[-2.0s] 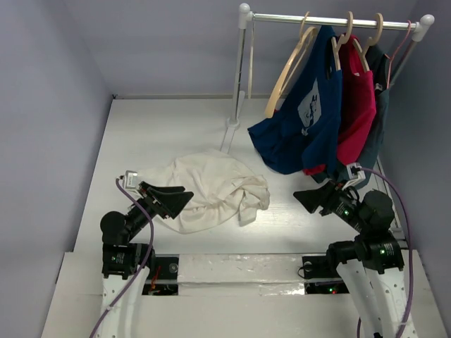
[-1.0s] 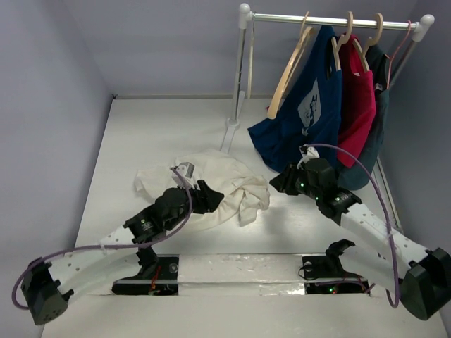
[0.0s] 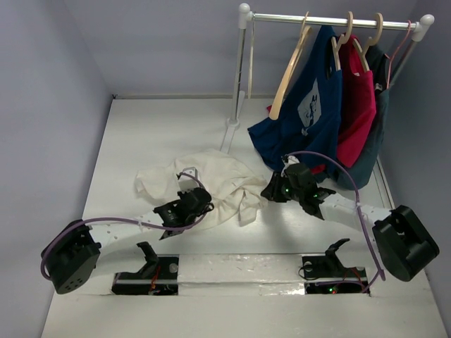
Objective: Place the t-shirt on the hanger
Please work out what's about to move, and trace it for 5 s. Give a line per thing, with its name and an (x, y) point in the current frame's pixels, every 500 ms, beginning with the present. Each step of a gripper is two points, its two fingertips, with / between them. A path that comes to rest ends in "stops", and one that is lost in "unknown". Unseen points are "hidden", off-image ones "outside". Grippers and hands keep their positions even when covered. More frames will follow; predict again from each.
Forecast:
white t-shirt: (206, 190) (194, 187) (180, 183) (192, 185) (205, 186) (203, 195) (199, 204) (197, 210) stops
robot's left gripper: (202, 198)/(202, 198) (193, 185)/(193, 185) (148, 167)/(148, 167) (210, 203)/(210, 203) (239, 224)/(247, 227) (218, 176)/(232, 176) (213, 176)/(213, 176) (184, 171)/(194, 167) (213, 175)/(222, 177) (207, 178)/(218, 181) (207, 181)/(212, 182)
robot's right gripper: (262, 192)/(265, 193) (230, 169)/(230, 169) (181, 92)/(181, 92) (231, 165)/(245, 158) (253, 199)/(260, 197) (248, 214)/(250, 213) (234, 230)/(240, 228) (243, 224)/(247, 223) (248, 218)/(248, 218) (252, 222)/(253, 222) (251, 222)/(252, 222)

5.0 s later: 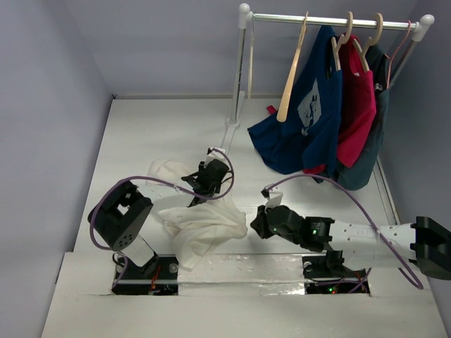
beige clothes hanger: (293, 70) (293, 70) (293, 70) (293, 70) (293, 70) (294, 70) (299, 71) (304, 73) (308, 74) (305, 71) (306, 84)
robot's left gripper: (207, 181)/(212, 182) (210, 176)/(211, 177) (215, 172)/(215, 172) (214, 165)/(214, 165) (218, 170)/(218, 170) stops
robot's right gripper: (251, 222)/(252, 222) (246, 221)/(252, 218) (236, 201)/(244, 197) (274, 102)/(291, 103) (282, 60)/(307, 63) (294, 66)/(307, 68) (301, 67)/(306, 67) (306, 69)/(311, 69) (305, 68)/(310, 68) (304, 63)/(308, 63) (307, 79)/(312, 79)

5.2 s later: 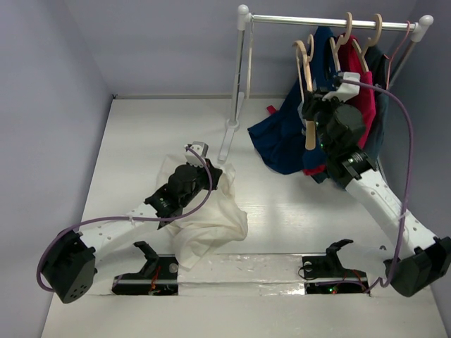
white t-shirt: (201, 206) (202, 207) (203, 209) (203, 209) (203, 209) (204, 209) (202, 204) (200, 198) (200, 192) (200, 187) (201, 187)
beige clothes hanger: (307, 89) (286, 152) (274, 191) (273, 195) (272, 188) (267, 186) (244, 181) (221, 178) (210, 171) (210, 154) (204, 147)
robot's left gripper: (219, 170)/(219, 170) (212, 162)/(212, 162) (213, 152)/(213, 152) (211, 149)/(211, 149) (211, 152)/(211, 152) (217, 153)/(217, 153) (212, 152)/(212, 152) (176, 137)/(176, 137) (167, 134)/(167, 134) (193, 160)/(193, 160) (193, 171)/(198, 171)
robot's right gripper: (306, 90)/(311, 90) (292, 163)/(295, 163) (291, 196)/(292, 195) (287, 196)/(289, 195) (288, 189)/(289, 188) (280, 187)/(282, 186) (250, 187)/(252, 186) (230, 186)/(233, 183) (220, 196)/(224, 194) (216, 164)/(220, 162) (211, 150)/(214, 149)

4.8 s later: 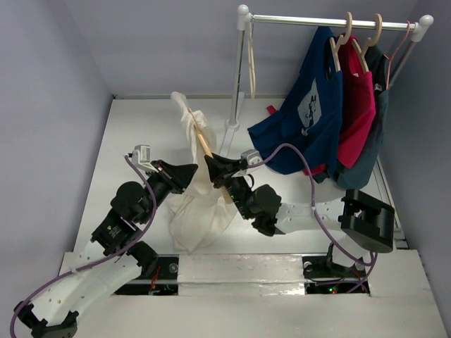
white t-shirt: (201, 187) (200, 188) (199, 186) (199, 185) (199, 185) (199, 184) (200, 184) (198, 180) (197, 177) (199, 183) (199, 185)
beige clothes hanger: (202, 144) (209, 152) (214, 156) (216, 155) (215, 156) (215, 155) (217, 155) (210, 149) (204, 142) (210, 148) (211, 152)
robot's left gripper: (196, 165)/(197, 165) (183, 167)/(193, 165) (172, 136)/(181, 132) (191, 137)/(200, 137) (194, 139)/(194, 139) (185, 143)/(193, 143) (196, 140)/(196, 140) (191, 158)/(191, 158) (189, 162)/(194, 162) (186, 142)/(195, 139) (187, 132)/(196, 126)
robot's right gripper: (209, 152)/(212, 151) (217, 159)/(220, 158) (230, 166)/(232, 164) (232, 166)/(234, 164) (231, 167)/(233, 165) (232, 167)/(234, 165) (235, 167)/(236, 165) (227, 159)/(229, 157) (218, 149)/(220, 148) (223, 159)/(225, 158) (225, 162)/(227, 160)

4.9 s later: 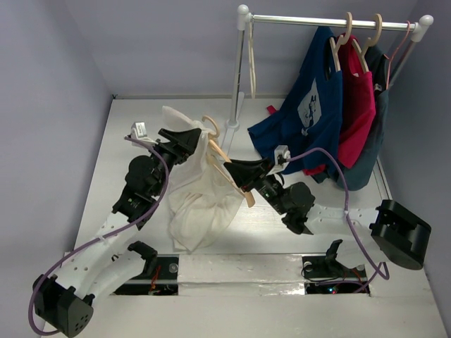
white t-shirt: (199, 184) (199, 186) (198, 187) (197, 185) (195, 184) (193, 184) (193, 182) (194, 177) (194, 178) (193, 192) (196, 197)
beige clothes hanger: (211, 151) (211, 154) (206, 154) (199, 154) (193, 154) (190, 152) (189, 151) (185, 144) (186, 146) (192, 168) (195, 174)
robot's left gripper: (188, 136)/(197, 129) (192, 132)/(201, 125) (192, 126)/(194, 124) (185, 129)/(187, 128) (185, 130)/(185, 129) (181, 129)/(181, 129) (179, 127)/(179, 127) (174, 116)/(175, 116) (178, 122)/(178, 121) (184, 146)/(184, 145) (186, 151)/(186, 151)
robot's right gripper: (225, 161)/(228, 160) (225, 164)/(227, 162) (220, 164)/(222, 162) (218, 168)/(222, 163) (230, 175)/(236, 169) (225, 196)/(237, 188) (222, 194)/(222, 194) (230, 211)/(230, 211) (227, 210)/(227, 210) (215, 218)/(226, 209) (209, 199)/(216, 193)

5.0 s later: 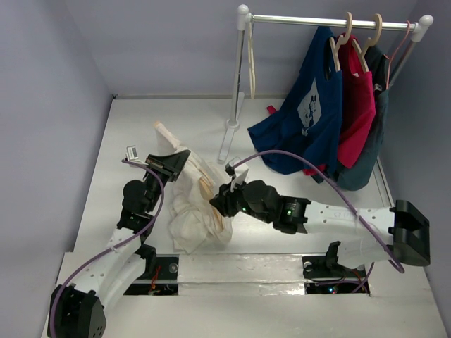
white t-shirt: (196, 196) (196, 197) (197, 198) (200, 198) (202, 199) (202, 199) (202, 194) (207, 179) (213, 171) (226, 185) (240, 200)
beige clothes hanger: (195, 174) (195, 175) (201, 177) (211, 177) (214, 180) (215, 184) (218, 180) (226, 159) (235, 144) (250, 151) (264, 157)
robot's left gripper: (186, 151)/(186, 151) (186, 152)/(186, 152) (186, 154)/(186, 154) (169, 145)/(178, 139) (172, 144)/(183, 136) (180, 136)/(182, 134) (164, 115)/(164, 115) (147, 106)/(147, 106) (118, 81)/(118, 81) (132, 101)/(135, 99) (132, 121)/(149, 116)
robot's right gripper: (210, 199)/(216, 194) (207, 198)/(214, 193) (210, 197)/(213, 195) (224, 197)/(227, 196) (229, 201)/(231, 199) (228, 202)/(230, 200) (231, 202)/(233, 200) (238, 203)/(240, 202) (254, 177)/(257, 175) (270, 187)/(272, 186) (278, 177)/(282, 176)

